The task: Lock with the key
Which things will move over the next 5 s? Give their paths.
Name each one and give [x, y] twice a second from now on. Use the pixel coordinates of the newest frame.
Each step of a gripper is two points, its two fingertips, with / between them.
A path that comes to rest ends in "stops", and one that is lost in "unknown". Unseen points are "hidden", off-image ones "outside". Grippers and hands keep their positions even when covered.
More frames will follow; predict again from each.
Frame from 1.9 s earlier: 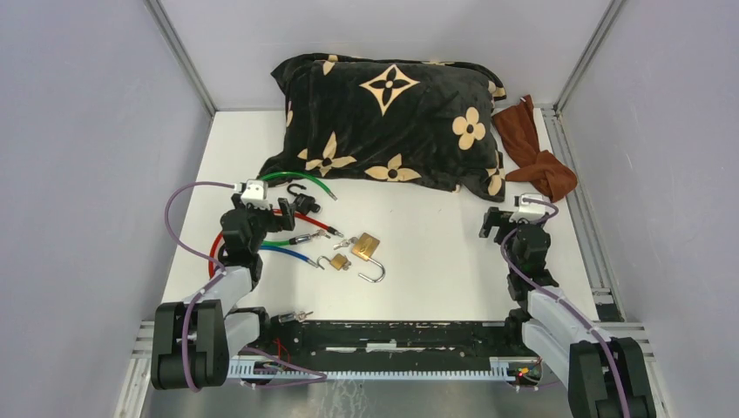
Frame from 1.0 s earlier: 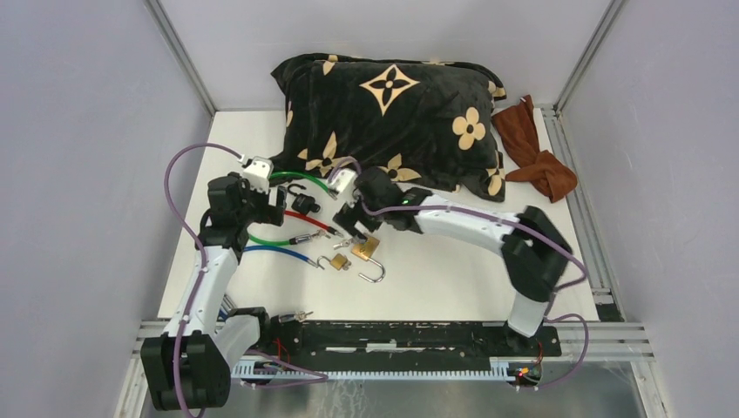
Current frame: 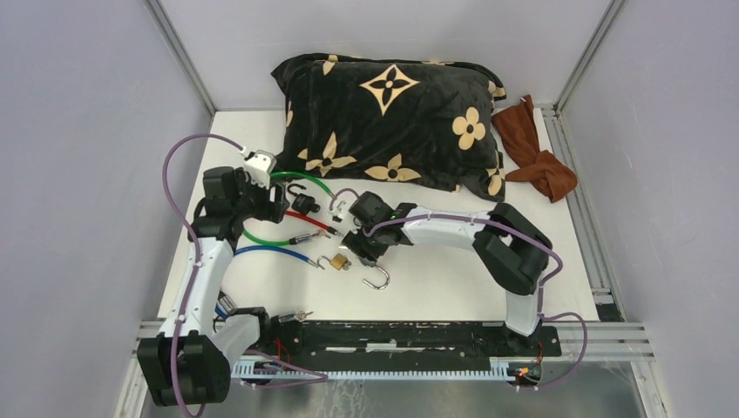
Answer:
large brass padlock: [369, 261] [384, 252] [402, 230] [408, 220] [412, 214] [413, 211] [393, 227] [383, 256] [384, 261] [386, 256] [387, 251]
large padlock's silver keys: [344, 246] [380, 236] [404, 212] [411, 202] [415, 197] [418, 197] [406, 210] [403, 244] hidden hidden hidden
robot's left gripper: [264, 195]/[288, 203] [325, 226]/[332, 249] [376, 247]/[379, 278] [393, 230]/[410, 258] [388, 217]/[400, 230] [398, 226]/[398, 226] [385, 238]/[385, 238] [369, 273]/[369, 273] [367, 276]/[367, 276] [368, 261]/[369, 280] [364, 241]/[368, 263]
robot's right gripper: [366, 258]/[378, 241] [381, 242]/[399, 234] [397, 224]/[416, 223] [408, 206]/[425, 209] [403, 209]/[420, 211] [403, 208]/[420, 210] [410, 227]/[434, 201] [399, 266]/[403, 228] [384, 280]/[381, 259] [383, 266]/[383, 259] [390, 252]/[390, 245]

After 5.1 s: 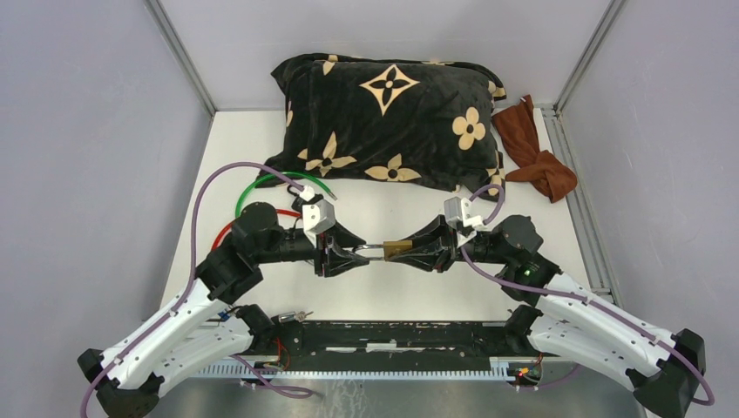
large brass padlock: [388, 249] [388, 248] [390, 249] [389, 249] [388, 245] [389, 236] [389, 227] [387, 219] [385, 220] [386, 225] [390, 229]
robot's left gripper: [366, 244]/[369, 260] [369, 256]/[369, 256] [369, 251]/[369, 251] [369, 252]/[369, 252] [374, 250]/[374, 250] [379, 239]/[379, 239] [381, 230]/[381, 230] [381, 224]/[381, 224] [376, 223]/[376, 223] [380, 230]/[380, 230] [381, 231]/[381, 231]
robot's right gripper: [390, 253]/[390, 245] [387, 252]/[387, 245] [389, 252]/[389, 244] [388, 256]/[387, 248] [385, 254]/[385, 246] [386, 243]/[386, 235] [383, 232]/[383, 224] [379, 225]/[380, 216] [372, 227]/[373, 219] [373, 234]/[373, 226] [377, 235]/[377, 228]

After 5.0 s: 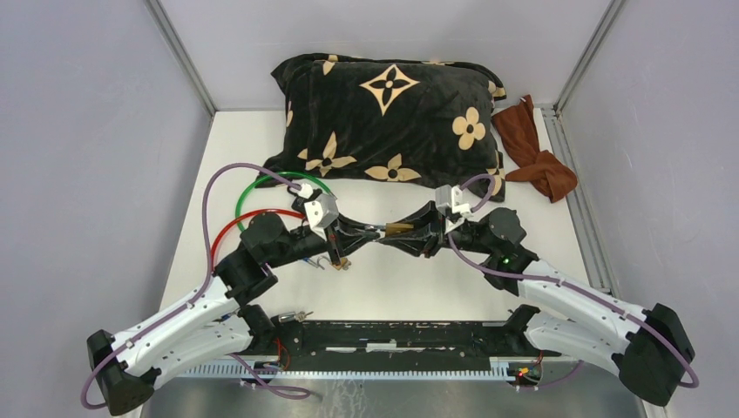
large brass padlock: [390, 230] [382, 250] [377, 251] [373, 253] [365, 247] [358, 242] [357, 243] [361, 248] [366, 259] [368, 260] [386, 246]
large padlock's silver keys: hidden [405, 253] [401, 252] [397, 252] [424, 239] [458, 228] [480, 235] [485, 239] hidden hidden hidden
robot's left gripper: [381, 233]/[381, 233] [362, 253]/[362, 253] [359, 253]/[359, 253] [360, 254]/[360, 254] [351, 247]/[351, 247] [346, 244]/[346, 244] [346, 246]/[346, 246] [350, 250]/[350, 250] [355, 261]/[355, 261] [355, 263]/[355, 263] [350, 237]/[360, 273]
robot's right gripper: [378, 238]/[379, 228] [397, 268]/[400, 228] [395, 262]/[395, 246] [391, 253]/[391, 253] [415, 245]/[415, 245] [465, 225]/[465, 225] [479, 229]/[484, 229] [427, 227]/[450, 205] [373, 281]/[369, 243] [364, 264]/[364, 261] [378, 251]/[379, 249]

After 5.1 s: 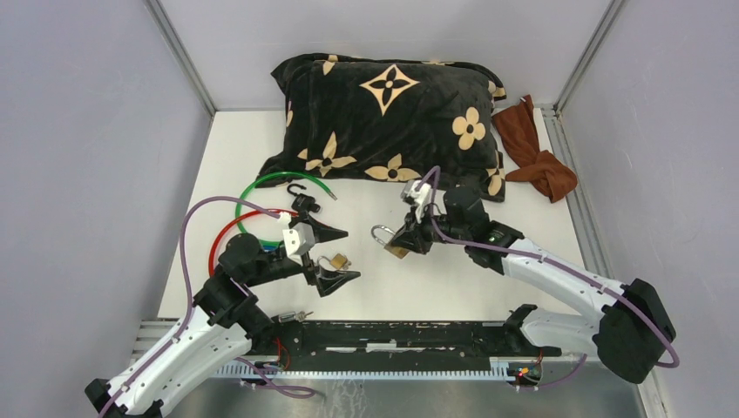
large brass padlock: [391, 242] [421, 243] [450, 244] [453, 244] [454, 245] [454, 245] [454, 245] hidden hidden hidden hidden
small brass padlock: [336, 262] [336, 262] [336, 262] [336, 262] [336, 262] [336, 262] [336, 262] hidden hidden [341, 262] [356, 269]
robot's left gripper: [349, 234]/[360, 270] [347, 233]/[359, 270] [347, 233]/[359, 270] [347, 233]/[359, 270] [347, 233]/[358, 270] [328, 220]/[347, 249] [267, 205]/[295, 208] [247, 208]/[275, 203] [247, 208]/[275, 203] [254, 208]/[282, 205] [311, 225]/[322, 240]
robot's right gripper: [392, 239]/[393, 237] [429, 234]/[431, 233] [450, 239]/[452, 240] [451, 240]/[464, 242] [452, 235]/[478, 238] [404, 225]/[432, 209] [345, 256]/[362, 234] [338, 271]/[351, 253] [343, 263]/[343, 262] [352, 257]/[352, 257] [370, 266]/[370, 266]

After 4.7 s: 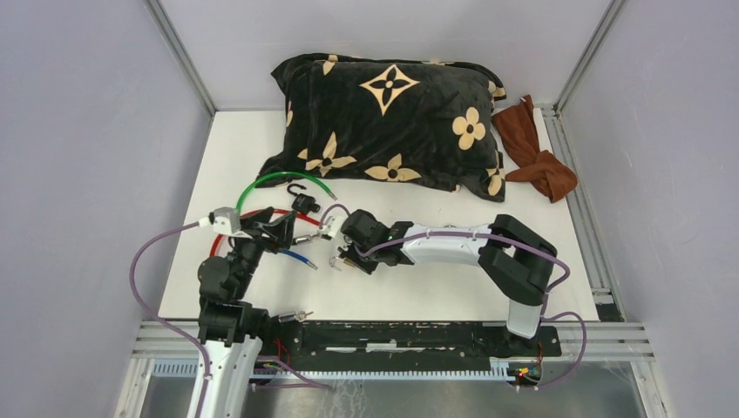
small brass padlock: [346, 263] [365, 275] [371, 268] [376, 260] [383, 259] [385, 259] [386, 256] hidden [383, 248] [383, 237] [378, 236]
small padlock's silver keys: hidden hidden [380, 275] [388, 267] [390, 266] [392, 264] hidden hidden hidden hidden hidden
robot's left gripper: [273, 207]/[294, 210] [323, 239]/[330, 255] [336, 244]/[340, 263] [353, 256]/[355, 282] [368, 241]/[366, 264] [372, 247]/[371, 257] [374, 251]/[374, 251] [373, 252]/[373, 252] [373, 251]/[373, 251] [372, 243]/[371, 256] [352, 229]/[358, 249]
robot's right gripper: [360, 262]/[360, 262] [371, 270]/[371, 270] [376, 267]/[376, 267] [384, 259]/[384, 259] [391, 257]/[391, 257] [392, 255]/[392, 255] [389, 266]/[397, 252] [385, 262]/[392, 246] [383, 258]/[383, 257] [391, 228]/[391, 227] [386, 231]/[386, 229]

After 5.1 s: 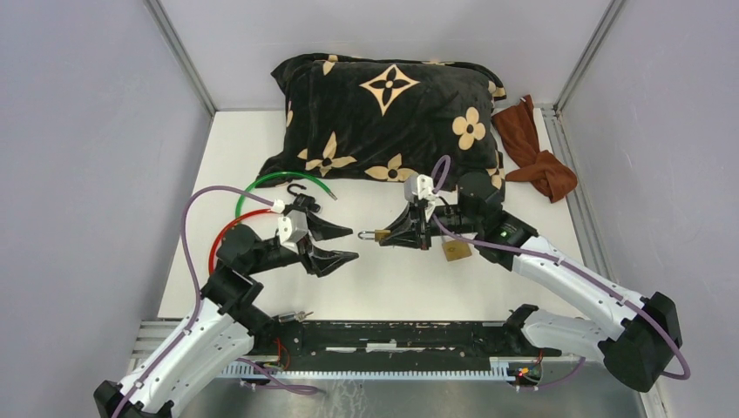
small brass padlock: [376, 236] [372, 246] [372, 244] [371, 242] [370, 240] [369, 242] [367, 248] stops
small padlock's silver keys: hidden hidden hidden hidden hidden hidden hidden [382, 249] [383, 249] [390, 247] [409, 234]
robot's left gripper: [353, 231]/[358, 252] [357, 242]/[359, 251] [360, 247]/[360, 247] [362, 245]/[362, 245] [364, 243]/[364, 243] [363, 244]/[363, 245] [363, 250]/[363, 250] stops
robot's right gripper: [380, 238]/[380, 236] [374, 248]/[374, 246] [374, 248]/[374, 246] [371, 246]/[371, 244] [369, 243]/[369, 241] [370, 245]/[370, 243] [370, 253]/[369, 245] [388, 257]/[388, 227] [380, 254]/[380, 238] [379, 245]/[379, 245] [412, 228]/[412, 228]

